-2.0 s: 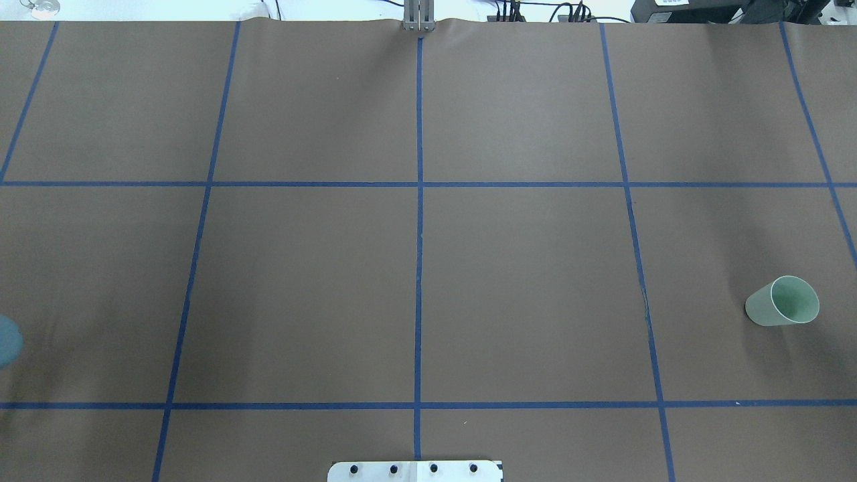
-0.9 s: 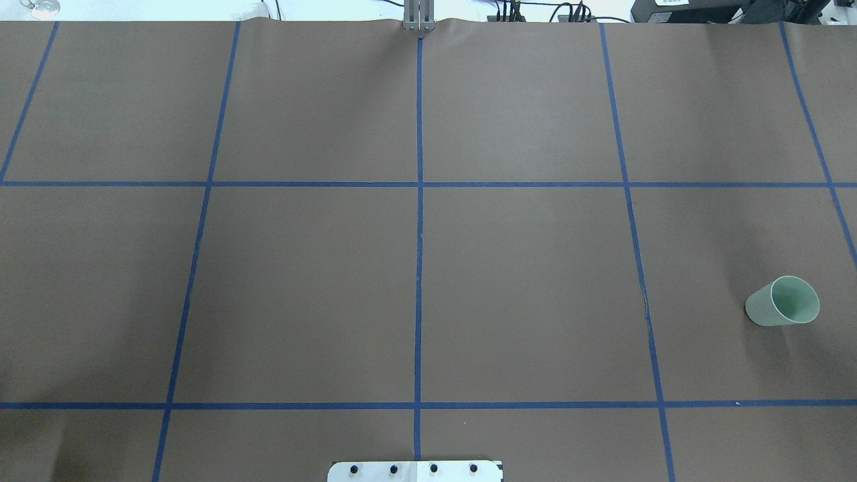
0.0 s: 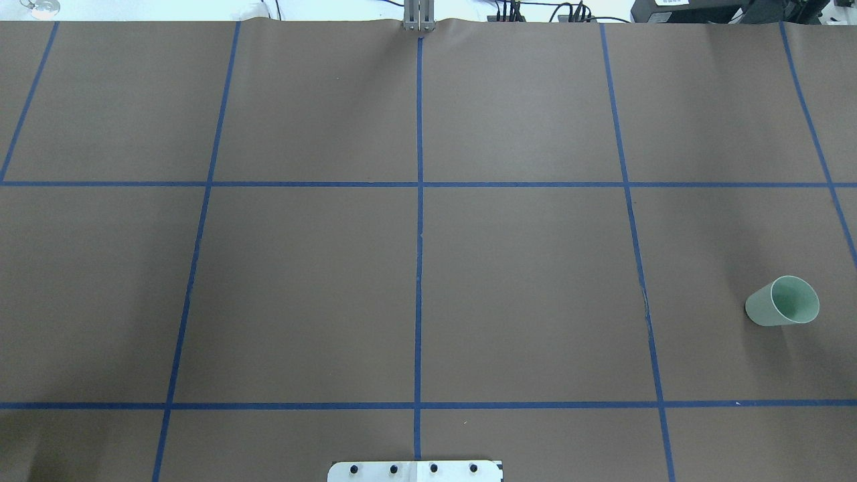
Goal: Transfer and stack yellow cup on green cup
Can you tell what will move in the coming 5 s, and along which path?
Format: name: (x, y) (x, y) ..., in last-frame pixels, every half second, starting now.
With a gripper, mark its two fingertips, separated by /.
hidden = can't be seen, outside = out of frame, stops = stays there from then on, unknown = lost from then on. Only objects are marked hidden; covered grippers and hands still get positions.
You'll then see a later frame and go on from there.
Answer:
yellow cup: hidden hidden hidden hidden hidden hidden hidden (24, 165) (180, 118) (393, 164) (420, 176)
robot's left gripper: outside outside outside outside outside outside outside (82, 162)/(117, 147) (286, 135)/(321, 130) (382, 174)/(414, 187) (418, 188)/(444, 210)
robot's right gripper: outside outside outside outside outside outside outside (815, 135)/outside (711, 128)/(760, 112) (628, 136)/(678, 127) (574, 144)/(624, 138)

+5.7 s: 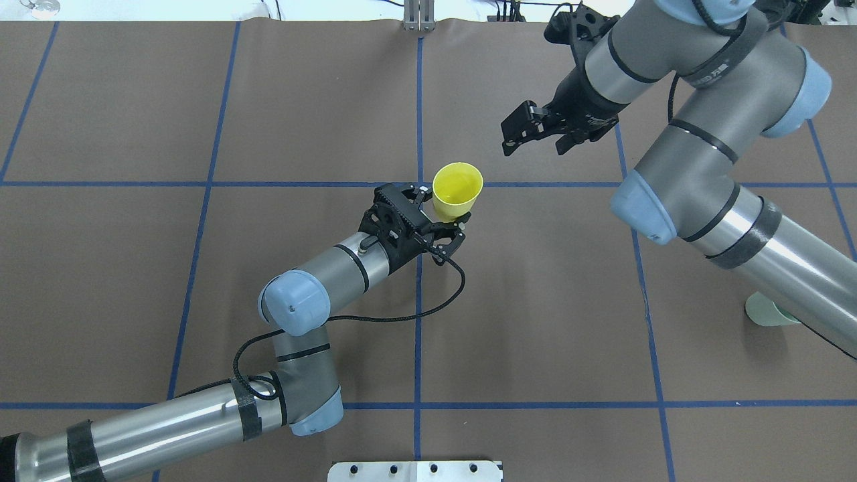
yellow cup: (455, 193) (459, 197) (462, 202) (465, 205) (465, 204) (465, 204) (466, 205) (490, 194) (540, 173) (585, 167) (750, 216)
robot's left gripper: (445, 189)/(470, 214) (448, 198)/(474, 224) (453, 202)/(478, 228) (454, 202)/(480, 227) (455, 201)/(481, 227) (455, 201)/(481, 227) (456, 201)/(482, 227) (452, 198)/(486, 231) (449, 194)/(487, 231) (431, 179)/(473, 210) (408, 170)/(449, 195)
robot's right gripper: (508, 150)/(557, 148) (476, 148)/(525, 148) (463, 173)/(511, 170) (470, 183)/(508, 181) (471, 193)/(506, 190) (481, 194)/(493, 193) (482, 193)/(490, 192) (484, 192)/(487, 191) (522, 168)/(525, 167) (675, 167)/(677, 167) (806, 228)/(808, 228)

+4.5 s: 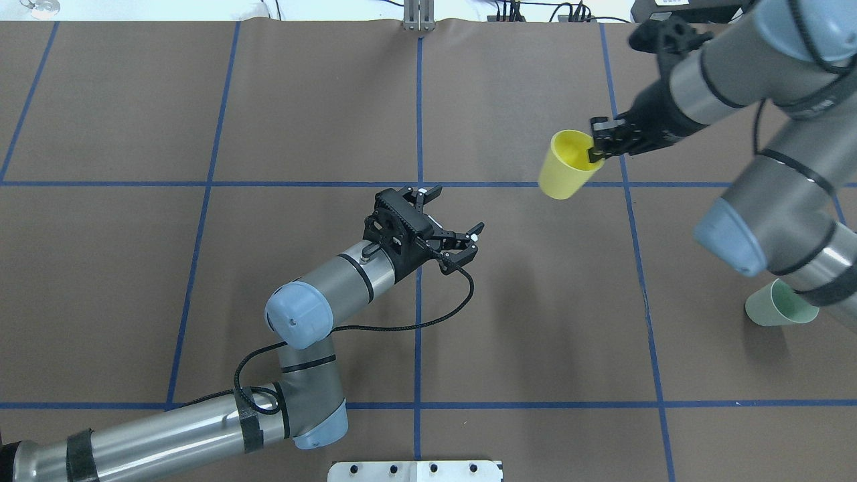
yellow cup: (569, 163) (744, 211) (811, 261) (817, 274) (820, 282) (817, 286) (814, 287) (795, 297) stops
robot's left gripper: (433, 181)/(475, 212) (408, 170)/(450, 196) (406, 169)/(448, 194) (406, 170)/(448, 194) (406, 169)/(448, 193) (406, 169)/(448, 193) (406, 169)/(448, 192) (405, 167)/(447, 190) (394, 154)/(437, 170) (335, 115)/(374, 114) (218, 70)/(262, 82)
robot's right gripper: (661, 163)/(663, 164) (798, 222)/(801, 222) (847, 262)/(850, 262) (852, 271)/(855, 271) (851, 279)/(853, 279) (848, 281)/(850, 281) (845, 280)/(847, 281) (838, 281)/(851, 283) (813, 263)/outside (786, 192)/(838, 200) (793, 123)/(849, 125)

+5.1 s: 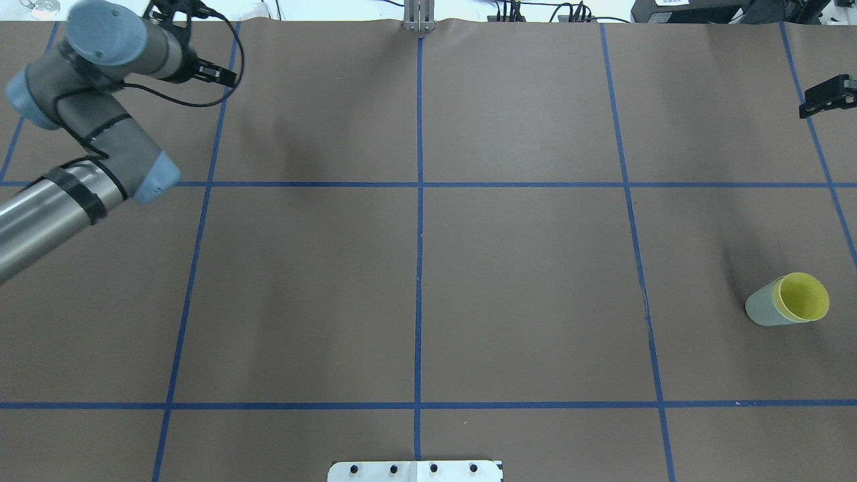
robot's left gripper: (179, 68)/(223, 83) (56, 72)/(97, 72) outside outside outside outside outside outside outside stops
robot's right gripper: (803, 110)/outside (850, 86)/outside outside outside outside outside outside outside outside stops

